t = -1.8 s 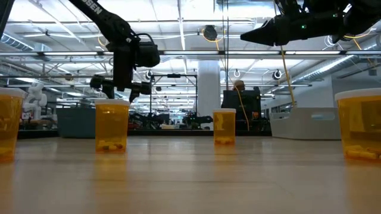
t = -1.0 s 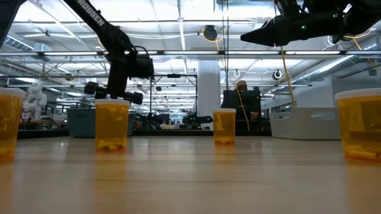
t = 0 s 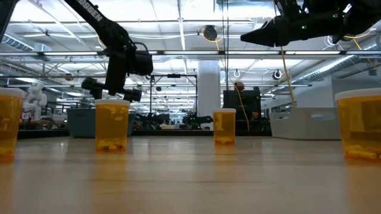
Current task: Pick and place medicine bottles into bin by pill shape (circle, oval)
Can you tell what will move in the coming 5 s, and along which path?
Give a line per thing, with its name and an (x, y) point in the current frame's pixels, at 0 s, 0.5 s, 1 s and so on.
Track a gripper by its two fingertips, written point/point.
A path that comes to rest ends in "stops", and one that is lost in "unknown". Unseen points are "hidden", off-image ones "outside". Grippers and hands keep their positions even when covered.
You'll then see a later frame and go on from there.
orange pill bottle with white cap: (224, 127) (224, 127) (224, 127) (224, 127) (224, 127) (224, 127) (224, 127) (223, 126) (206, 103) (166, 76) (131, 97)
robot's left gripper: (101, 108)/(119, 112) (121, 79)/(137, 79) (161, 43)/(175, 38) (196, 55)/(209, 45) (215, 93)/(229, 88) (223, 109)/(237, 107) (223, 114)/(234, 114) (222, 115)/(230, 116) (211, 94)/(218, 92) (165, 66)/(172, 67) (128, 87)/(138, 91)
robot's right gripper: (241, 39)/(242, 39) (242, 44)/(242, 48) (244, 48)/(243, 53) (249, 58)/(247, 64) (252, 63)/(249, 69) (254, 66)/(251, 72) (256, 69)/(252, 75) (257, 70)/(253, 75) (257, 70)/(253, 75) (257, 70)/(253, 76) (255, 67)/(251, 73)

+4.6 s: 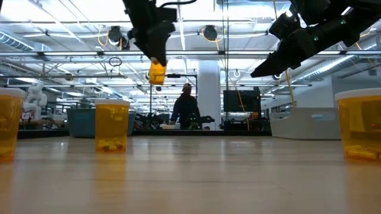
orange pill bottle with white cap: (158, 71) (124, 103) hidden hidden hidden hidden hidden hidden hidden hidden hidden
robot's left gripper: (158, 65)/(165, 67) (123, 95)/(133, 99) (121, 106)/(132, 110) (117, 114)/(128, 117) (116, 115)/(129, 118) (121, 100)/(135, 103) (128, 81)/(138, 77) (111, 69)/(118, 56) (107, 72)/(118, 61) (111, 90)/(127, 86) (113, 110)/(125, 112)
robot's right gripper: (257, 70)/(253, 75) (255, 67)/(251, 73) (255, 68)/(251, 73) (255, 68)/(251, 74) (255, 66)/(251, 73) (256, 68)/(251, 74) (266, 71)/(259, 82) (270, 66)/(261, 78) (270, 66)/(261, 78) (269, 64)/(259, 75) (266, 60)/(256, 70)

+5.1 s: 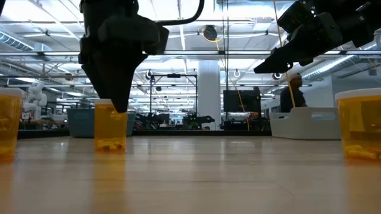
orange pill bottle with white cap: (111, 125) (110, 116) (122, 76) (114, 72) (108, 92) (102, 112) (100, 118) (99, 121) hidden hidden hidden
robot's left gripper: (113, 111)/(123, 113) (112, 104)/(120, 104) (122, 69)/(130, 67) (113, 66)/(121, 68) (102, 83)/(110, 87) (100, 103)/(109, 107) (101, 105)/(110, 109) (96, 112)/(105, 116) (97, 112)/(107, 117) (104, 99)/(116, 104) (131, 73)/(140, 73)
robot's right gripper: (266, 60)/(256, 70) (266, 60)/(256, 70) (266, 62)/(256, 71) (267, 63)/(258, 74) (270, 67)/(261, 79) (270, 68)/(262, 80) (270, 68)/(261, 79) (270, 68)/(261, 79) (270, 68)/(261, 79) (271, 69)/(263, 81) (315, 64)/(294, 84)

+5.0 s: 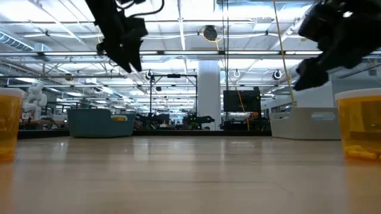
orange pill bottle with white cap: (366, 125) (366, 125) (365, 125) (358, 125) (307, 125) (261, 101) (241, 90) (238, 91) (238, 91) (220, 83) (175, 73)
robot's left gripper: (131, 73)/(140, 73) (158, 46)/(166, 37) (163, 48)/(171, 39) (168, 44)/(176, 34) (178, 33)/(186, 20) (205, 35)/(210, 14) (230, 57)/(236, 46) (237, 83)/(244, 79) (239, 87)/(244, 85) (233, 75)/(237, 72) (176, 68)/(178, 67)
robot's right gripper: (315, 64)/(294, 84) outside/(376, 101) outside outside/(352, 157) (333, 153)/(311, 152) (256, 111)/(250, 115) (240, 108)/(237, 110) (238, 106)/(236, 109) (238, 105)/(236, 108) (236, 105)/(235, 108) (238, 115)/(237, 116)

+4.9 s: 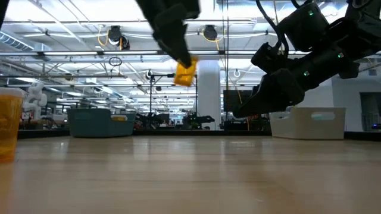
orange pill bottle with white cap: (186, 70) (130, 87) (115, 105) (111, 120) (111, 122) hidden hidden hidden hidden hidden hidden
orange pill bottle with white cap: (2, 125) (2, 125) (2, 125) (2, 125) (2, 125) (2, 125) (2, 125) (2, 125) (2, 125) (31, 103) (56, 86)
robot's left gripper: (189, 68)/(191, 66) (123, 84)/(130, 86) (110, 103)/(118, 105) (107, 113)/(115, 115) (107, 110)/(118, 113) (116, 75)/(123, 72) (95, 40)/(86, 24) (51, 69)/(11, 47) (22, 101)/outside (23, 114)/outside (82, 79)/(73, 71)
robot's right gripper: (237, 114)/(236, 115) (237, 113)/(234, 113) (233, 111)/(231, 110) (233, 111)/(231, 110) (233, 111)/(231, 110) (237, 114)/(234, 114) (235, 104)/(232, 108) (244, 96)/(235, 103) (242, 92)/(233, 99) (243, 93)/(234, 100) (246, 99)/(236, 105)

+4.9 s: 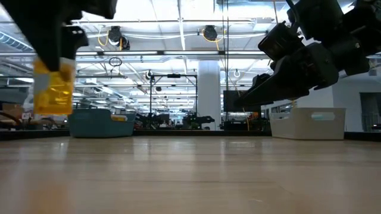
orange pill bottle with white cap: (54, 85) (65, 91) (76, 96) (87, 102) (85, 117) (85, 122) stops
robot's left gripper: (69, 84)/(55, 75) (111, 70)/(111, 70) (94, 80)/(100, 83) (88, 94)/(96, 98) (84, 110)/(93, 114) (92, 107)/(101, 111) (107, 80)/(114, 81) (133, 56)/(135, 54) (130, 65)/(130, 65) (119, 76)/(119, 76) (117, 65)/(117, 65)
robot's right gripper: (245, 98)/(236, 104) (249, 103)/(239, 107) (248, 105)/(238, 107) (251, 110)/(239, 110) (247, 109)/(237, 110) (247, 109)/(237, 110) (248, 65)/(240, 72) (255, 50)/(254, 50) (259, 57)/(259, 57) (277, 70)/(277, 70) (285, 63)/(285, 63)

